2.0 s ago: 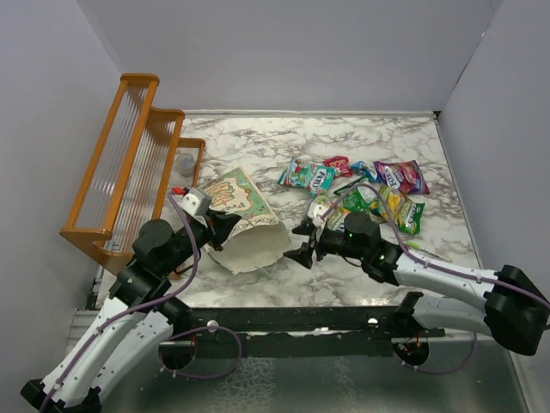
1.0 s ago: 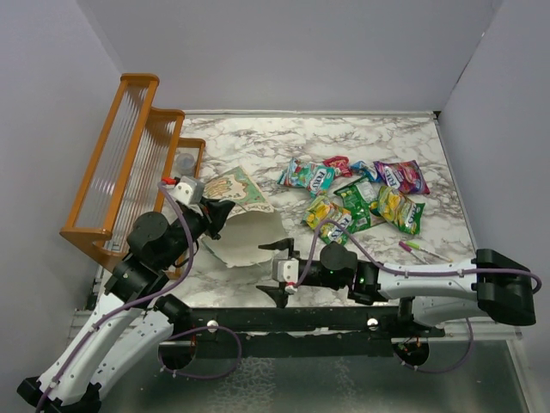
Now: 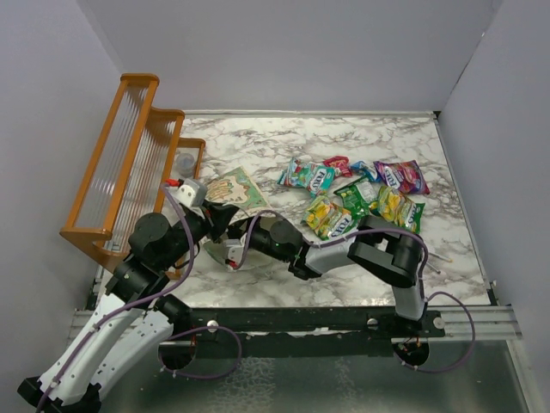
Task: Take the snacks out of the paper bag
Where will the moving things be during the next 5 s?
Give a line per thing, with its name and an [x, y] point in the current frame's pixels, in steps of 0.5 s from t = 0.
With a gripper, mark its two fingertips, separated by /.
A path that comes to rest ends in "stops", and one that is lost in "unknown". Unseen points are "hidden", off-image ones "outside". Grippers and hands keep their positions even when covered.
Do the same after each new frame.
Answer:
green patterned paper bag: [241, 219] [241, 220] [241, 220] [240, 224] [239, 228] [242, 229] [246, 231] [247, 231] [247, 230] [244, 228] [241, 225]
robot's left gripper: [238, 205]/[239, 205] [245, 205]/[245, 205] [244, 197]/[244, 197] [243, 195]/[244, 196] [272, 218]/[272, 218] [271, 203]/[272, 203] [267, 219]/[267, 219] [263, 213]/[263, 213] stops
robot's right gripper: [223, 226]/[225, 205] [220, 228]/[221, 204] [246, 262]/[246, 229] [268, 267]/[278, 236] [299, 256]/[321, 247] [305, 245]/[327, 236] [297, 255]/[312, 234] [272, 285]/[268, 263] [252, 263]/[247, 246] [250, 249]/[245, 233] [245, 248]/[240, 229]

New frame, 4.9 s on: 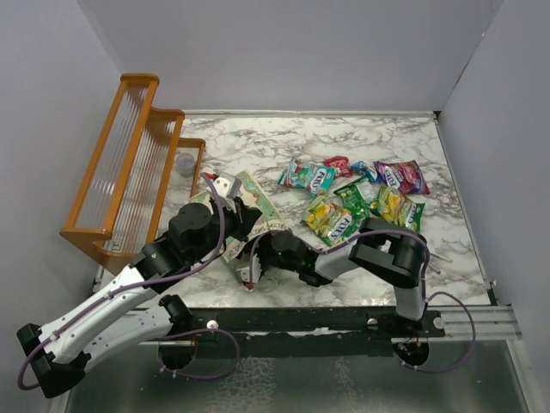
green patterned paper bag: [242, 226] [237, 219] [235, 215] [241, 228] [242, 230] [241, 228] [241, 227] [252, 229] [272, 226] [247, 229] [247, 229]
dark purple snack packet: hidden hidden hidden hidden [247, 259] [277, 235] [310, 182] [324, 191] [319, 201] [306, 220] [290, 223]
robot's left gripper: [261, 210]/[261, 210] [264, 212]/[264, 212] [264, 212]/[265, 213] [258, 208]/[259, 208] [248, 204]/[248, 204] [230, 197]/[231, 197] [229, 194]/[230, 195] [244, 166]/[245, 166] [232, 173]/[232, 173] [203, 188]/[203, 188] [185, 193]/[201, 190]
robot's right gripper: [247, 249]/[242, 231] [240, 237]/[237, 219] [234, 230]/[234, 227] [248, 238]/[248, 236] [265, 257]/[265, 255] [299, 239]/[300, 237] [329, 181]/[330, 179] [335, 185]/[337, 184] [329, 191]/[331, 190] [308, 210]/[309, 209] [290, 209]/[292, 208]

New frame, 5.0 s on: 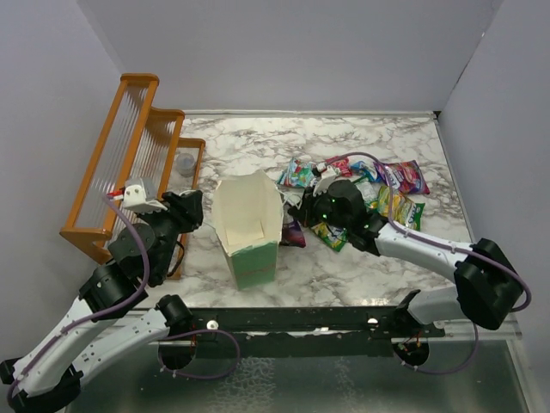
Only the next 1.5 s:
dark purple snack packet: [290, 224] [294, 213] stops
robot's left gripper: [186, 193]/[200, 191] [175, 176]/[212, 174] [179, 158]/[218, 162] [153, 161]/[191, 164]
robot's right gripper: [290, 209]/[291, 209] [306, 186]/[328, 182] [370, 150]/[401, 148] [409, 149]/[442, 143]

